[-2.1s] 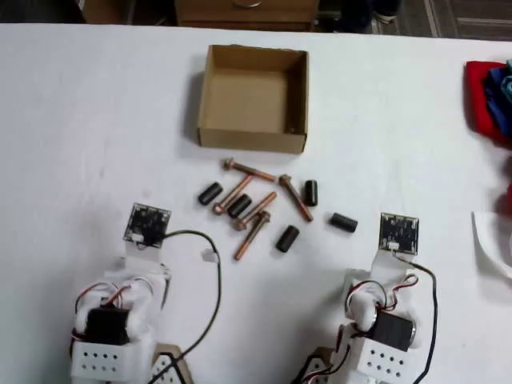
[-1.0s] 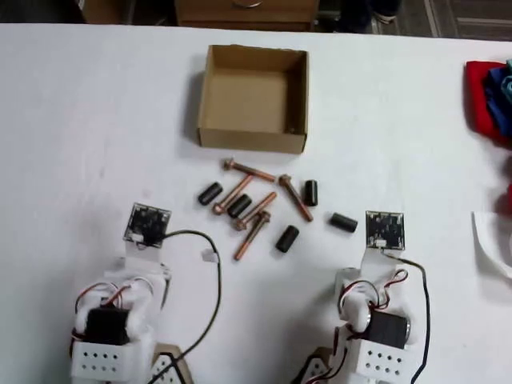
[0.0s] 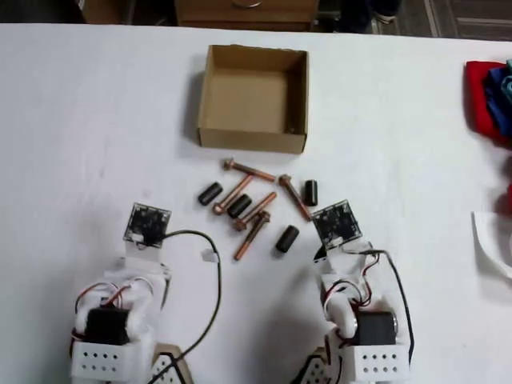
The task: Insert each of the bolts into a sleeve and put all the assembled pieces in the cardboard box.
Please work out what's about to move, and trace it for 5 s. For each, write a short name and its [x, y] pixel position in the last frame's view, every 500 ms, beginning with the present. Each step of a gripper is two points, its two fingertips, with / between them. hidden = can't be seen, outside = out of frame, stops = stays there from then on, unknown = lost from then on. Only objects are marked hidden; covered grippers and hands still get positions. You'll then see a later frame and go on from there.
right gripper: [319, 248]/[326, 245] [359, 197]/[371, 193] [352, 204]/[362, 196] [344, 212]/[353, 199] [339, 222]/[350, 206] [336, 229]/[349, 212] [336, 230]/[349, 213] [335, 231]/[350, 215] [332, 229]/[347, 215] [330, 224]/[342, 214] [374, 227]/[387, 219]

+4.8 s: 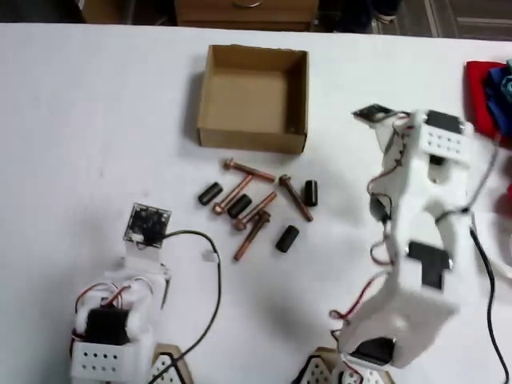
copper bolt: [252, 235] [252, 235] [252, 235] [252, 235] [252, 235] [252, 235] [252, 235] [252, 235] [253, 235] [254, 216] [255, 180]
left gripper: [144, 268]/[150, 270] [151, 268]/[158, 270] [123, 237]/[130, 238] [90, 198]/[96, 198] [166, 190]/[173, 191] [230, 227]/[241, 230] [242, 223]/[261, 228] [246, 226]/[266, 232] [249, 226]/[263, 230] [252, 206]/[261, 209] [252, 166]/[262, 168]
right gripper: [375, 214]/[388, 206] [373, 245]/[386, 238] [357, 256]/[370, 249] [355, 253]/[369, 246] [355, 253]/[369, 246] [378, 252]/[393, 248] [382, 253]/[396, 250] [382, 253]/[396, 250] [382, 253]/[396, 250] [377, 247]/[392, 244] [358, 228]/[372, 224]

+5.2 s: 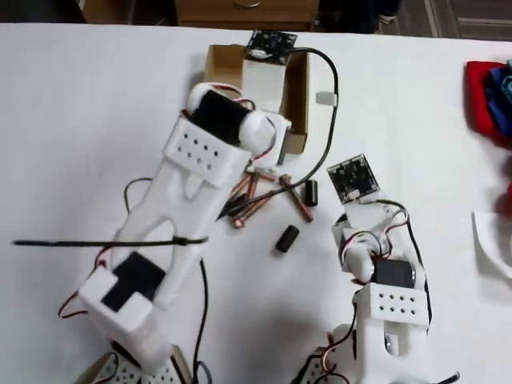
black sleeve: hidden [350, 195] [347, 183] [325, 164] hidden [318, 166] hidden hidden hidden hidden [308, 194]
copper bolt: [255, 173] hidden [257, 143] [288, 113] [320, 120] [314, 126] [320, 120] [314, 125] [308, 130] [306, 150] [303, 161]
left gripper: [252, 156]/[262, 158] [225, 151]/[234, 154] [250, 137]/[263, 141] [282, 106]/[295, 112] [315, 111]/[329, 118] [308, 116]/[322, 122] [315, 110]/[329, 118] [309, 116]/[322, 123] [303, 122]/[316, 129] [301, 144]/[313, 151] [298, 154]/[310, 161]
right gripper: [345, 217]/[359, 212] [341, 194]/[359, 198] [337, 181]/[356, 184] [314, 162]/[334, 162] [309, 164]/[329, 163] [309, 164]/[328, 163] [302, 170]/[322, 167] [300, 172]/[320, 169] [298, 174]/[318, 171] [296, 189]/[316, 185] [297, 194]/[316, 190]

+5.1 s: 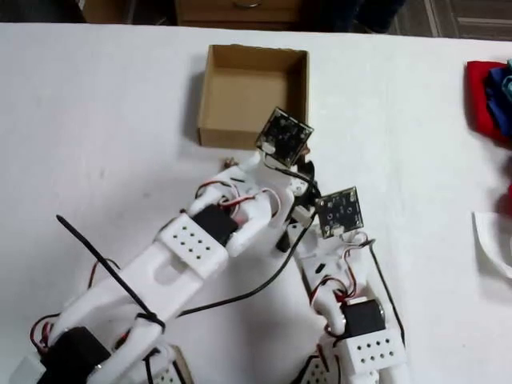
black sleeve: [308, 194] [309, 196] [312, 192] [319, 177] hidden hidden hidden hidden [304, 114] [297, 114] [280, 113]
copper bolt: [302, 162] [305, 175] [310, 182] [321, 170] hidden hidden hidden hidden [305, 118] [298, 117] [281, 116]
cardboard box: [253, 99] [253, 99] [253, 99] [253, 99] [253, 99] [254, 99] [256, 98] [264, 101] [269, 105] [261, 104] [248, 102]
left gripper: [298, 155]/[310, 162] [284, 149]/[303, 160] [241, 145]/[267, 156] [125, 157]/[155, 161] [99, 184]/[127, 184] [101, 196]/[129, 195] [104, 200]/[133, 200] stops
right gripper: [297, 194]/[316, 190] [298, 194]/[317, 191] [302, 188]/[321, 187] [310, 139]/[327, 138] [298, 95]/[314, 94] [286, 111]/[302, 109] [284, 121]/[300, 118] [288, 119]/[314, 116] [312, 114]/[336, 114] [327, 122]/[347, 124] [316, 120]/[335, 120]

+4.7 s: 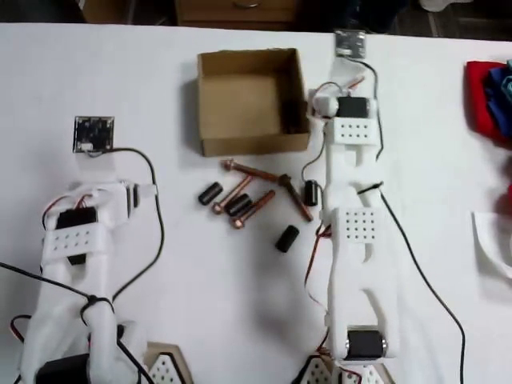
black sleeve: [290, 113] [274, 114] [283, 114] stops
copper bolt: [290, 116] [275, 116] [283, 116] stops
left gripper: [104, 200]/[133, 200] [104, 200]/[133, 200] [104, 200]/[133, 200] [104, 200]/[133, 200] [104, 200]/[133, 200] [104, 200]/[133, 200] [104, 200]/[133, 200] [123, 208]/[150, 209] [163, 210]/[189, 215] [208, 210]/[232, 220] [235, 210]/[258, 222]
right gripper: [318, 122]/[337, 122] [315, 118]/[334, 118] [333, 111]/[353, 108] [314, 156]/[335, 153] [304, 184]/[325, 181] [302, 194]/[322, 191] [303, 196]/[320, 194] [306, 192]/[321, 189] [329, 201]/[344, 201] [357, 214]/[371, 217] [374, 222]/[388, 226]

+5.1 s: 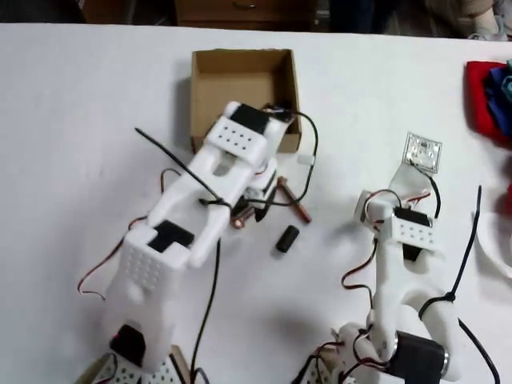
copper bolt: [253, 210] [253, 210] [246, 208] [224, 199] [196, 214] [184, 231] [183, 238] [182, 244] stops
black sleeve: [238, 205] hidden hidden [232, 193] stops
black sleeve: [210, 194] [210, 194] hidden [203, 183] stops
left gripper: [235, 210]/[258, 222] [234, 220]/[255, 234] [235, 213]/[243, 219] [210, 197]/[212, 205] [179, 209]/[179, 219] [165, 226]/[165, 236] [163, 233]/[163, 244] [161, 240]/[162, 251] [163, 237]/[173, 246] [167, 226]/[191, 232] [162, 256]/[188, 258]

